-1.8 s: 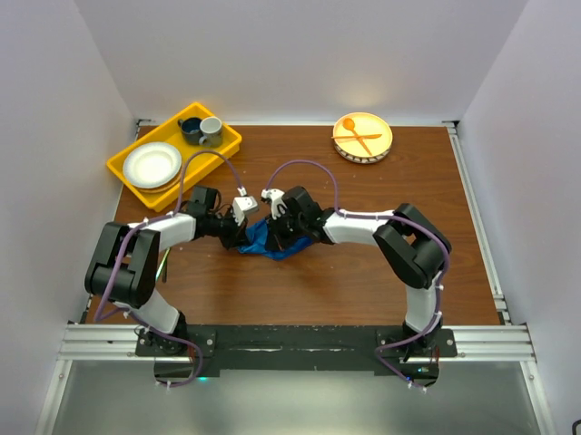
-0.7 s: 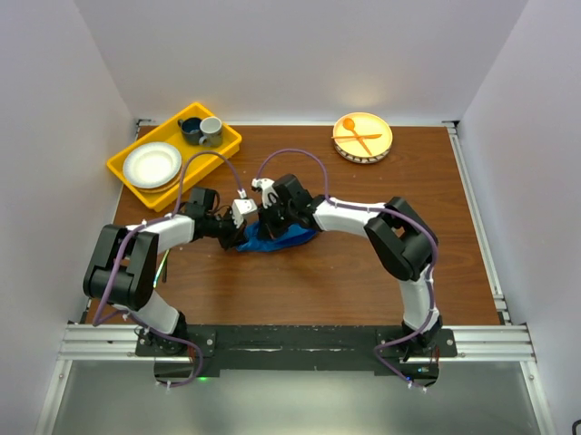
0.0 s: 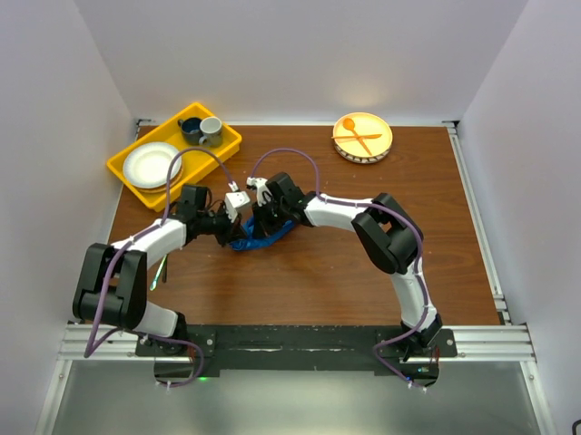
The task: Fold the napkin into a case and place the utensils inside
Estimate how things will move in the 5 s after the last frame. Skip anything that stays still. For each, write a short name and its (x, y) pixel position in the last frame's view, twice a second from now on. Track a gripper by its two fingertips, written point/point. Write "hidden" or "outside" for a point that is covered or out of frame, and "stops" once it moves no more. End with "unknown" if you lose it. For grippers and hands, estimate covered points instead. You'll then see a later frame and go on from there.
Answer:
blue cloth napkin: (264, 232) (263, 233) (261, 233) (260, 232) (265, 226) (273, 222) (280, 233) (282, 240) (280, 242) (279, 242) (277, 239)
robot's left gripper: (247, 235)/(247, 235) (249, 241)/(249, 241) (248, 242)/(248, 242) (247, 242)/(247, 242) (248, 241)/(248, 241) (249, 242)/(249, 242) (247, 246)/(247, 246) stops
robot's right gripper: (255, 236)/(255, 236) (254, 236)/(254, 236) (250, 236)/(250, 236) (248, 236)/(248, 236) (253, 221)/(259, 218) (251, 211)/(256, 207) (269, 229)/(274, 225) (279, 232)/(286, 217) (284, 269)/(288, 253) (287, 251)/(287, 251) (275, 235)/(275, 235)

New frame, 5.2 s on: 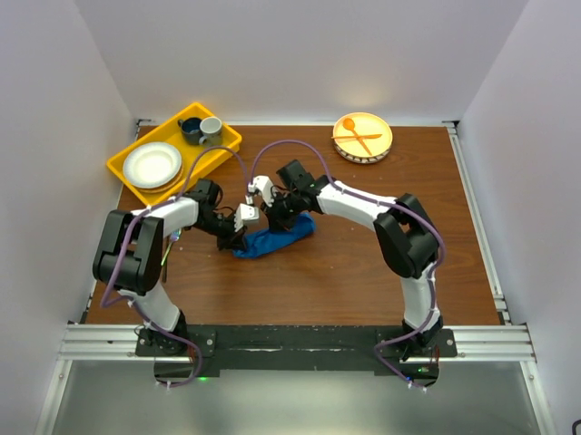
robot's left gripper: (246, 250)/(246, 250) (244, 248)/(245, 252) (245, 234)/(247, 245) (257, 240)/(258, 247) (255, 241)/(255, 241) (256, 240)/(256, 240) (257, 238)/(257, 238) (255, 237)/(255, 238) (253, 229)/(256, 238) (257, 228)/(260, 237) (260, 236)/(260, 236)
robot's right gripper: (270, 231)/(270, 231) (272, 236)/(272, 236) (271, 236)/(271, 236) (272, 236)/(272, 236) (272, 235)/(272, 235) (287, 224)/(294, 218) (301, 234)/(306, 230) (302, 229)/(303, 227) stops

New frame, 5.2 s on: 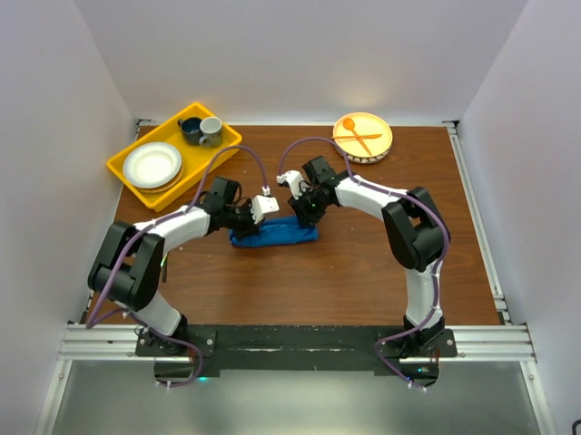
blue cloth napkin: (274, 231) (274, 229) (275, 231) (276, 233) (276, 240) (276, 248) (277, 248) (277, 246) (278, 243) (276, 242) (273, 240)
robot's left gripper: (260, 232)/(260, 232) (259, 231)/(259, 231) (260, 230)/(260, 230) (259, 232)/(259, 232) (255, 241)/(255, 241) (256, 240)/(256, 240) (256, 238)/(256, 238) (258, 233)/(258, 233) (258, 233)/(258, 233) (258, 232)/(258, 233) (245, 193)/(253, 207)
robot's right gripper: (302, 226)/(303, 224) (301, 227)/(303, 224) (277, 203)/(281, 199) (271, 222)/(271, 221) (273, 238)/(273, 238) (273, 238)/(273, 238) (273, 238)/(273, 238) (276, 227)/(278, 224) (282, 231)/(285, 229) (287, 240)/(289, 239) (288, 239)/(290, 238)

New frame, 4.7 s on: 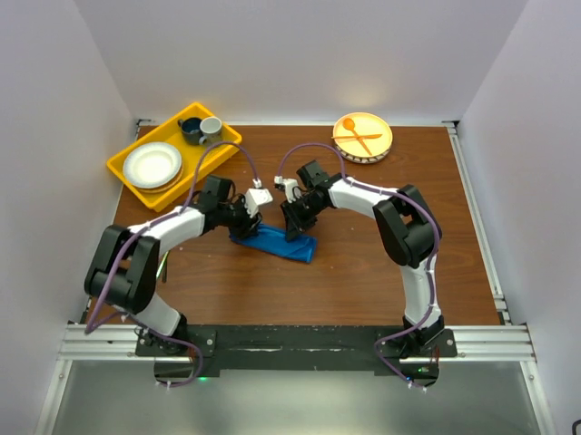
robot's left gripper: (253, 223)/(258, 233) (236, 206)/(239, 210) (241, 232)/(243, 236) (239, 206)/(244, 224) (233, 214)/(240, 229) (229, 224)/(236, 240) (235, 244)/(239, 262) (234, 241)/(240, 254) (243, 247)/(244, 248) (249, 247)/(249, 247) (228, 213)/(239, 230)
robot's right gripper: (288, 239)/(290, 238) (288, 239)/(290, 238) (288, 239)/(290, 237) (289, 238)/(290, 237) (288, 244)/(289, 242) (292, 251)/(291, 249) stops

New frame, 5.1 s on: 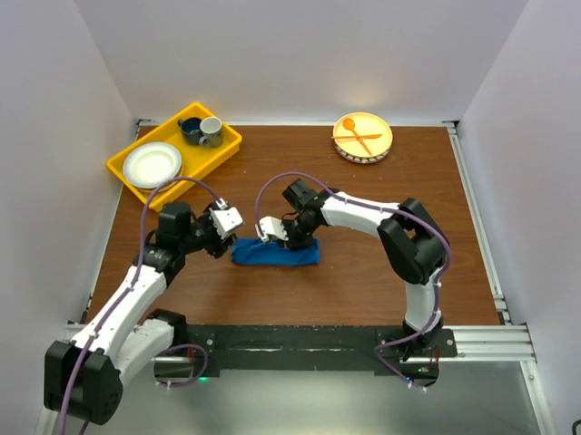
robot's left gripper: (227, 221)/(238, 239) (231, 237)/(239, 254) (233, 232)/(241, 248) (241, 226)/(249, 241) (239, 221)/(247, 238) (235, 225)/(243, 243) (228, 225)/(237, 246) (234, 238)/(239, 258) (233, 233)/(239, 253) (237, 235)/(242, 254) (246, 234)/(251, 253)

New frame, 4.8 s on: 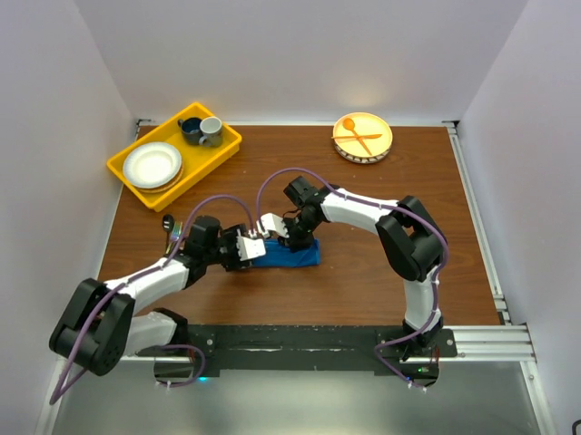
robot's left gripper: (244, 236)/(249, 256) (248, 234)/(253, 254) (230, 225)/(238, 245) (232, 230)/(239, 250) (231, 230)/(237, 250) (235, 236)/(240, 255) (244, 232)/(249, 251) (238, 229)/(243, 247) (246, 242)/(246, 243) (242, 228)/(246, 241) (225, 228)/(229, 237)

